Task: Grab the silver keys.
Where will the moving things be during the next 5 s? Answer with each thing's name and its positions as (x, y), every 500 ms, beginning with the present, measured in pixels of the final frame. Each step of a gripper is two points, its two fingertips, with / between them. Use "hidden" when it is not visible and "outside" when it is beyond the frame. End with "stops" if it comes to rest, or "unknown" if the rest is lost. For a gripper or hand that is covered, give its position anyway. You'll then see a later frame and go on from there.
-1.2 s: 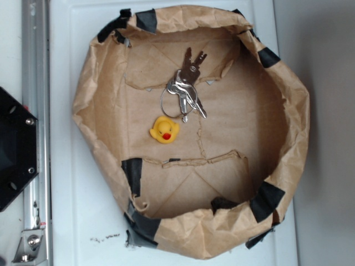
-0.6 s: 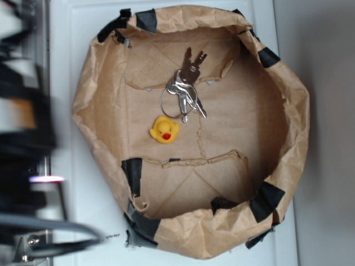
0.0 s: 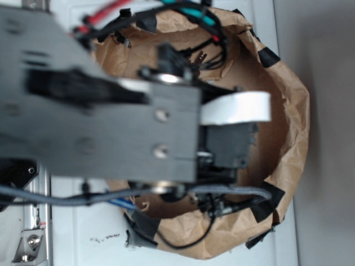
silver keys on a ring: (186, 87) (186, 87) (186, 87) (186, 87) (186, 87) (186, 87) (186, 87) (183, 82) (179, 77) (183, 103) (191, 130)
black robot gripper: (183, 94)/(200, 162) (177, 85)/(192, 148) (175, 87)/(190, 144) (172, 85)/(190, 136) (168, 82)/(191, 127) (165, 79)/(191, 120) (165, 78)/(191, 117) (169, 84)/(185, 108) (173, 91)/(179, 99) (176, 100)/(182, 108) (185, 112)/(190, 120)

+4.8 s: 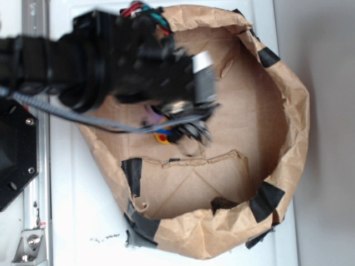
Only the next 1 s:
yellow rubber duck: (164, 131) (155, 122) (154, 117)
black robot gripper: (179, 109)/(185, 116) (193, 118)/(197, 126) (210, 105)/(214, 115)

